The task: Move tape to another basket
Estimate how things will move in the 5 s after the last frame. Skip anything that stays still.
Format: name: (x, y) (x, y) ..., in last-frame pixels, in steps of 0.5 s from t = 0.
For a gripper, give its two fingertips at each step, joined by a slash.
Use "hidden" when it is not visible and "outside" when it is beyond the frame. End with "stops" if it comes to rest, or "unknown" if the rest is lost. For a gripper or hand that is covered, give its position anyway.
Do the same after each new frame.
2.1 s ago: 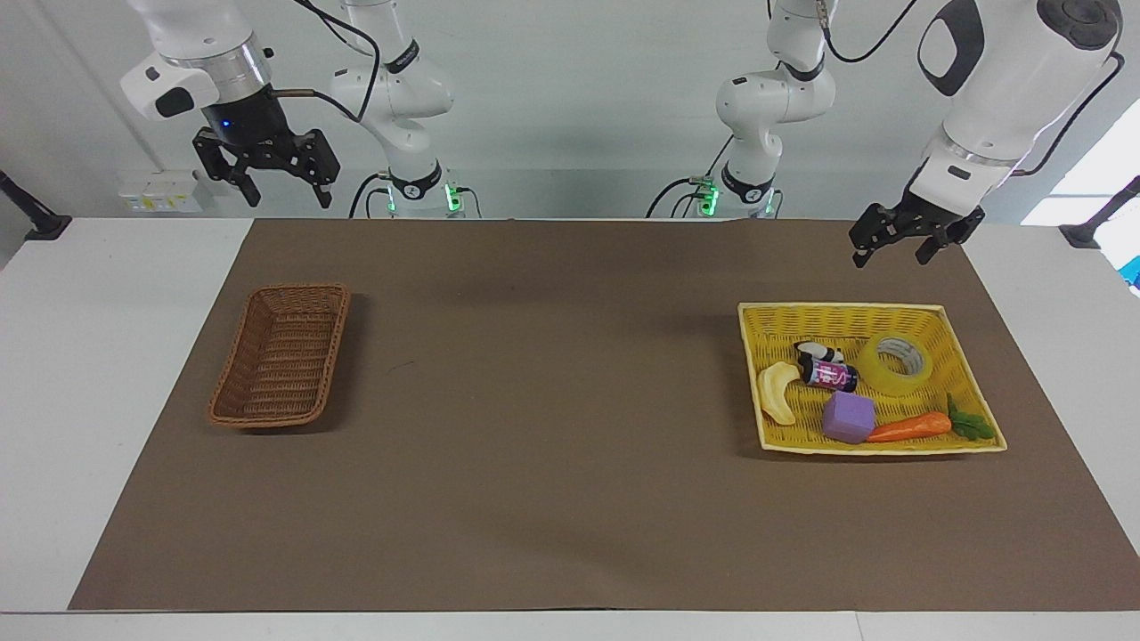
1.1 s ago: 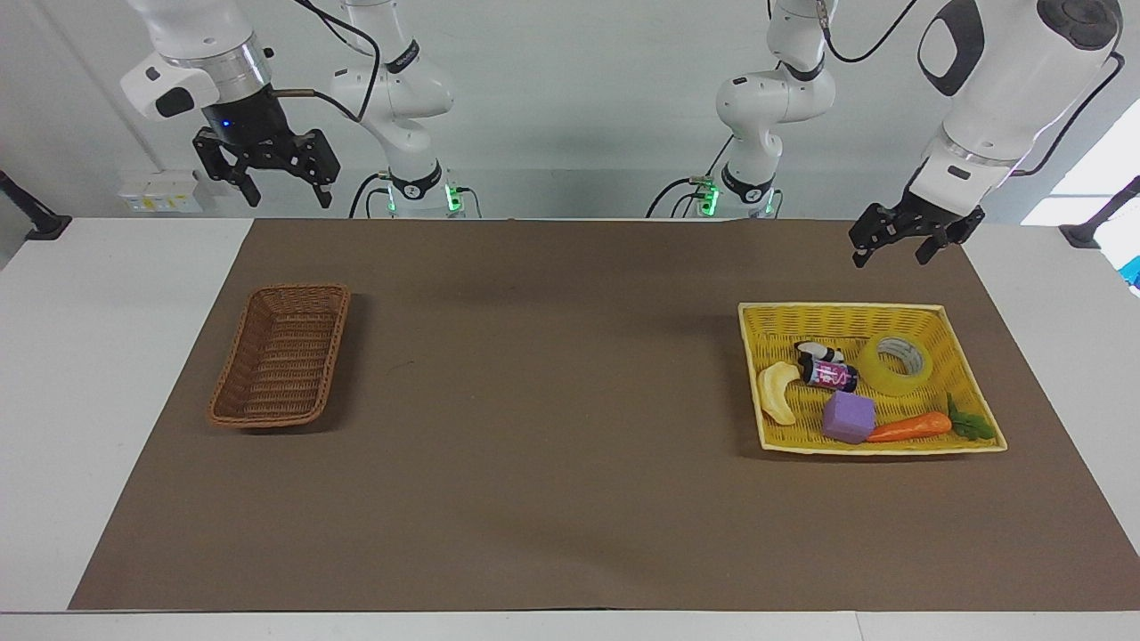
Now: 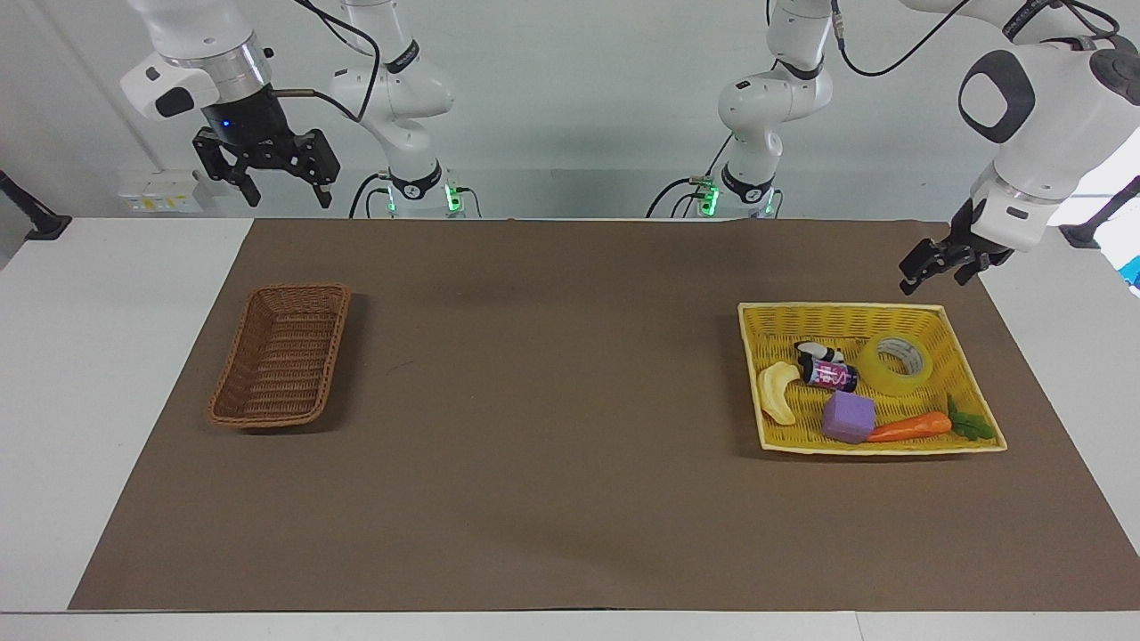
yellow tape roll: (894, 363) (894, 363) (894, 363) (894, 363) (889, 358) (888, 352) (890, 344) (849, 329) (754, 319) (666, 296) (595, 275)
robot's left gripper: (908, 290)/(959, 281) (911, 317)/(955, 305) (906, 348)/(944, 334) (891, 357)/(925, 344) (893, 354)/(902, 351) (897, 352)/(906, 349) (907, 340)/(917, 338) (868, 336)/(880, 335) (769, 326)/(781, 324) (680, 305)/(692, 304) (607, 283)/(619, 285)
robot's right gripper: (258, 201)/(325, 203) (258, 201)/(325, 203) (258, 201)/(325, 203) (258, 201)/(325, 203) (258, 201)/(325, 203) (258, 201)/(325, 203) (258, 201)/(324, 203) (271, 206)/(338, 203) (378, 227)/(437, 211) (452, 252)/(504, 231) (526, 282)/(572, 260)

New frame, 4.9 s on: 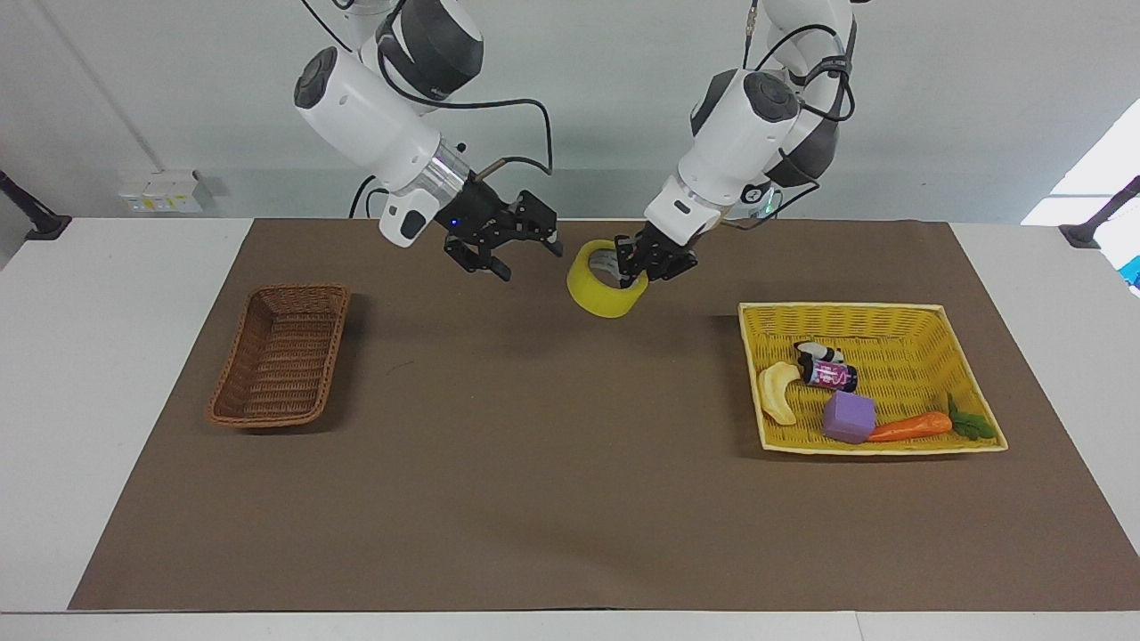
yellow tape roll: (607, 278) (564, 269) (556, 272) (552, 272) (550, 277) (527, 278) (409, 278) (322, 290) (294, 317) (284, 329) (277, 340)
robot's left gripper: (623, 288)/(635, 289) (580, 279)/(591, 282) (572, 284)/(583, 287) (567, 285)/(579, 287) (552, 270)/(591, 282) (594, 262)/(639, 270) (697, 286)/(741, 282) (756, 291)/(805, 290) (835, 273)/(891, 274) (853, 255)/(913, 255) (856, 256)/(915, 255)
robot's right gripper: (510, 275)/(558, 253) (526, 280)/(571, 258) (509, 275)/(547, 251) (518, 270)/(542, 254) (515, 275)/(541, 259) (497, 274)/(522, 259) (371, 275)/(392, 259) (286, 289)/(306, 273) (256, 318)/(276, 305) (253, 327)/(272, 315) (248, 334)/(274, 317)

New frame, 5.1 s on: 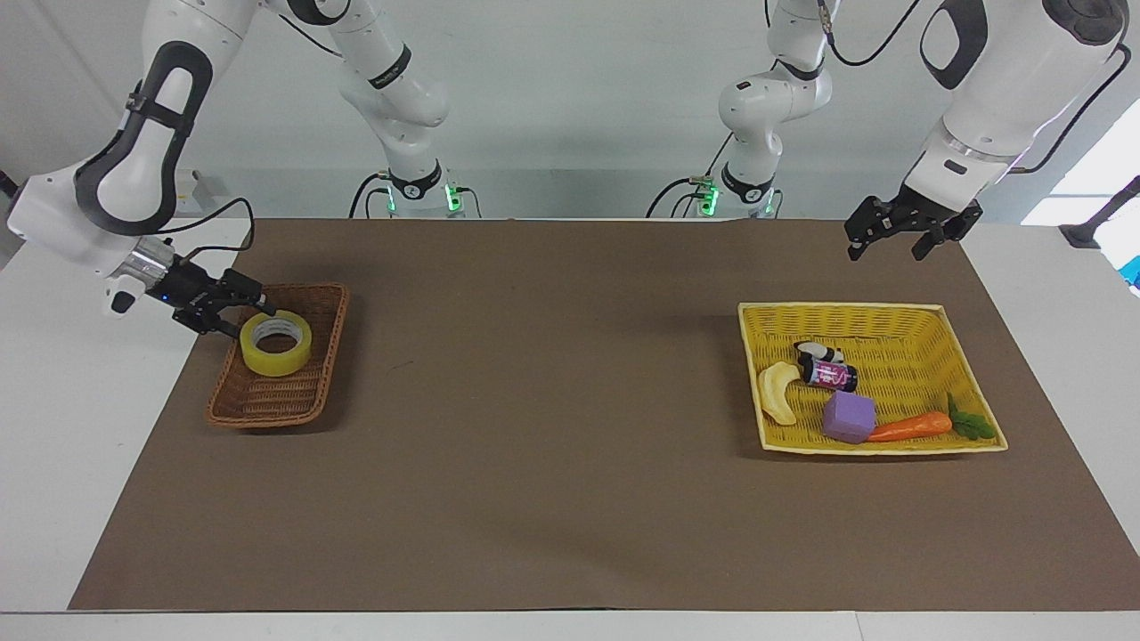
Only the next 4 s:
robot's left gripper: (856, 256)/(915, 255) (858, 256)/(917, 255) (877, 251)/(936, 248) (886, 229)/(947, 228) stops
robot's right gripper: (242, 334)/(273, 314) (208, 338)/(248, 313) (218, 312)/(272, 297) (260, 281)/(320, 277) (244, 217)/(311, 219) (234, 207)/(301, 207) (230, 194)/(299, 194) stops

